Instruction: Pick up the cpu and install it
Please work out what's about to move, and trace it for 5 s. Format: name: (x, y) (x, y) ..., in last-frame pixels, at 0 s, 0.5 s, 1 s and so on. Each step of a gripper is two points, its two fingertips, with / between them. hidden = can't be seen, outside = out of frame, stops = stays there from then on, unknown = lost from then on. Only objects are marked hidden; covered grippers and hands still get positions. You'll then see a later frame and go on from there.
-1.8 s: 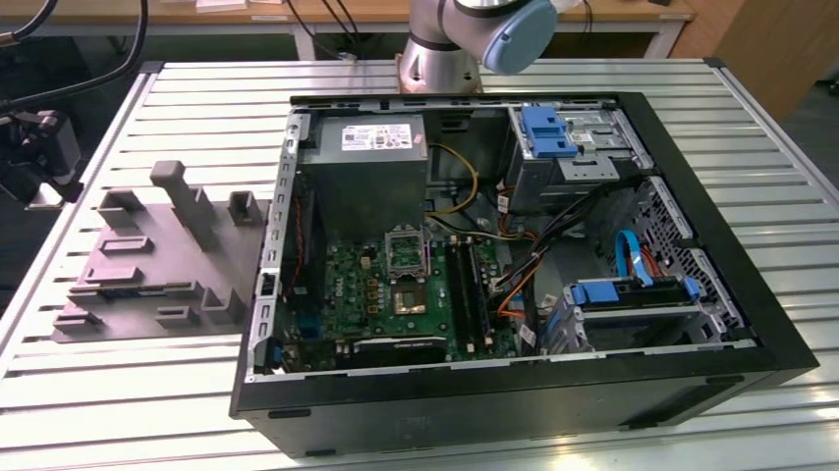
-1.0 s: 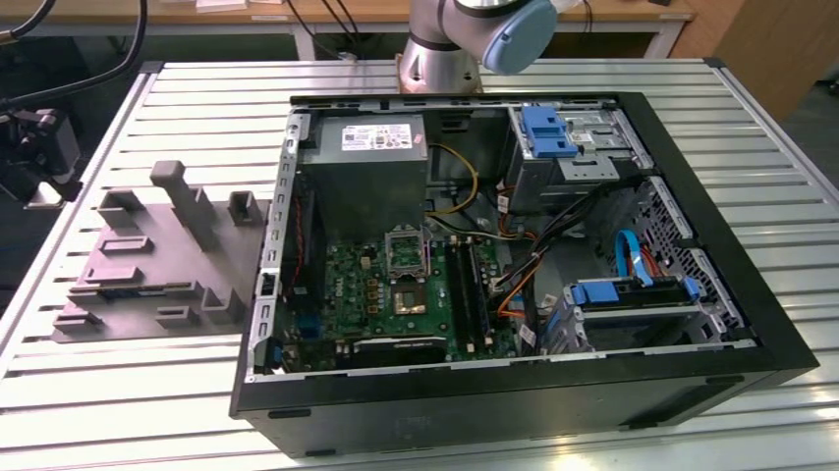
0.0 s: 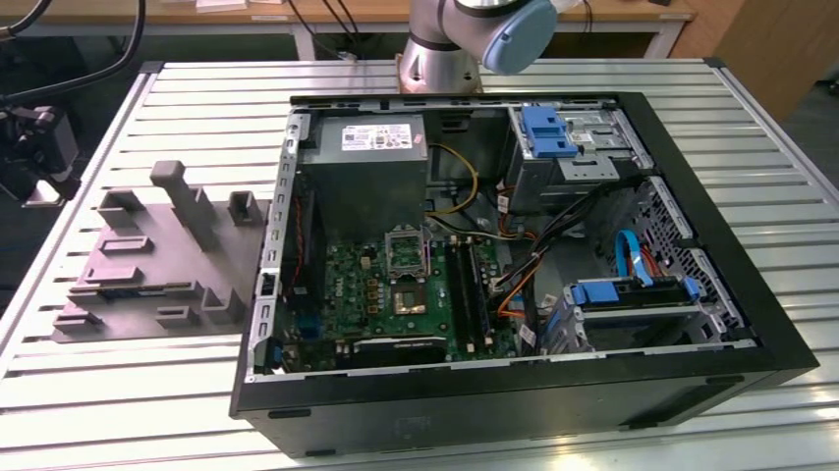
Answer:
small square CPU chip: (39, 204) (35, 199) (32, 197) (30, 195) (29, 193) (28, 192) (26, 191) stops
gripper: (76, 201)/(40, 202) (73, 198)/(37, 200) (68, 193)/(32, 194) (67, 192)/(30, 193) (66, 190)/(29, 192) (65, 189)/(28, 191) (63, 188)/(26, 189) stops

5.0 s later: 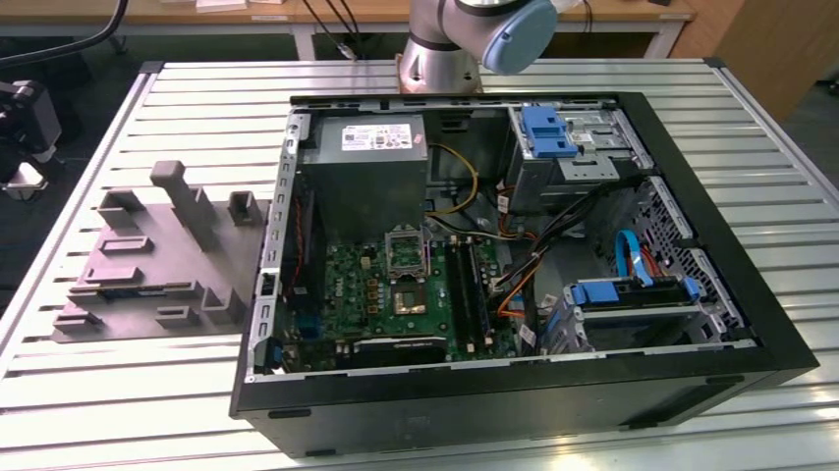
small square CPU chip: (21, 187) (18, 184) (15, 182) (13, 179) (11, 178) (10, 176) (9, 175) stops
gripper: (60, 184)/(23, 186) (58, 182)/(20, 184) (56, 180)/(18, 181) (54, 177)/(15, 179) (52, 175)/(13, 177) (50, 174)/(12, 175) stops

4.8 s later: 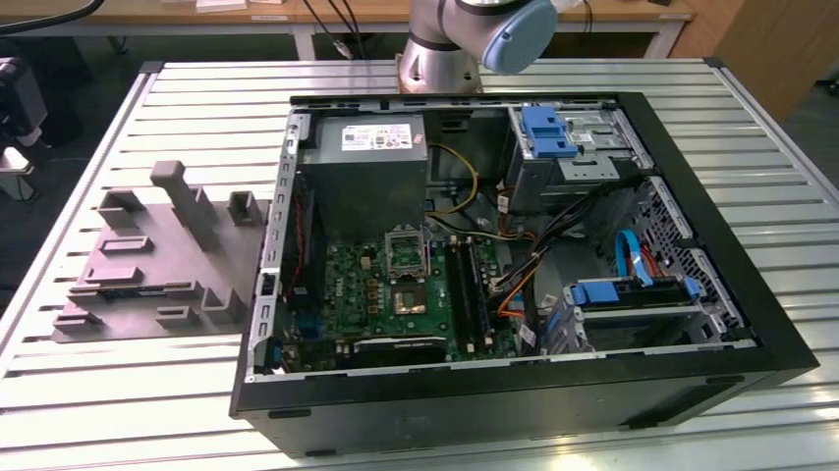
gripper: (47, 170)/(8, 171) (46, 168)/(6, 169) (45, 167)/(5, 168) (44, 166)/(5, 168) (43, 165)/(3, 166) (39, 161)/outside (35, 156)/outside (31, 152)/outside (25, 146)/outside (21, 141)/outside (21, 141)/outside

